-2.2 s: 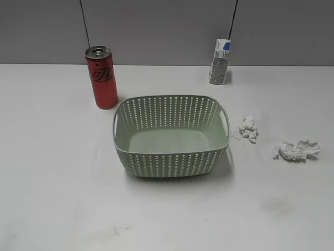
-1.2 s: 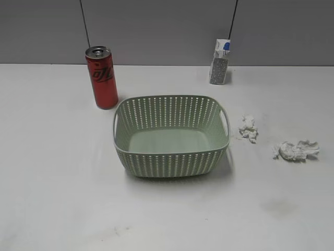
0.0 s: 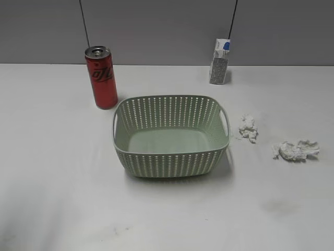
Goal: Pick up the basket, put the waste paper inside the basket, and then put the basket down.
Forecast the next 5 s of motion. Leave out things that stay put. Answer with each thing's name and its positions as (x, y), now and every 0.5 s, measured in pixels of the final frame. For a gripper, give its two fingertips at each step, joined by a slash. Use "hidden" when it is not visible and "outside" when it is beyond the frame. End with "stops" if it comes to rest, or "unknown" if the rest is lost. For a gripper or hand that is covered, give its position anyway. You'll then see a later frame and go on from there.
green perforated plastic basket: (172, 136) (172, 136) (172, 136) (166, 132) (154, 123) (143, 107) (142, 107) (143, 107) (144, 106) stops
small crumpled white paper: (248, 129) (248, 129) (248, 129) (248, 129) (248, 129) (248, 129) (248, 130) (236, 129) (207, 125) (178, 121) (169, 121)
robot's left gripper: outside (59, 106)/(89, 110) (102, 134)/(129, 137) (124, 135)/(124, 135) (104, 113)/(104, 113) (94, 97)/(94, 97) (93, 97)/(93, 97) (94, 97)/(94, 97) (96, 96)/(96, 96) stops
robot's right gripper: outside outside outside outside outside (254, 97)/(280, 93) (239, 117)/(260, 115) (240, 128)/(254, 127) (240, 82)/(242, 82) (165, 79)/(176, 74) (189, 87)/(218, 79)

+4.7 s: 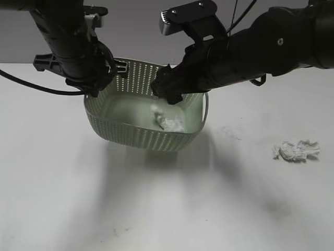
crumpled white paper scrap: (308, 148) (308, 148) (308, 148) (310, 150) (298, 148) (241, 133) (184, 117) (178, 116) stops
crumpled white paper wad: (290, 151) (290, 151) (290, 151) (290, 151) (290, 151) (290, 151) (290, 151) (290, 151) (290, 153) (291, 156) (282, 130)
robot's right gripper: (156, 88)/(183, 77) (238, 89)/(267, 84) (311, 145)/outside (304, 143)/(328, 163) (314, 148)/(316, 150) (264, 59)/(265, 59) (167, 73)/(182, 71) (202, 77)/(233, 70) (274, 123)/(301, 118) (272, 163)/(296, 156) (279, 145)/(282, 144)

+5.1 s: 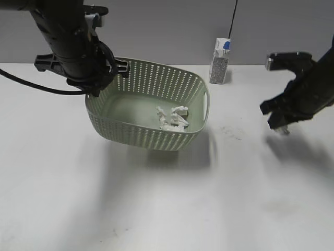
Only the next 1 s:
crumpled white paper wad: (280, 125) (177, 61) (179, 103)
robot's right gripper: (272, 129)/(275, 129) (172, 71)/(176, 70) (167, 70)/(191, 64)

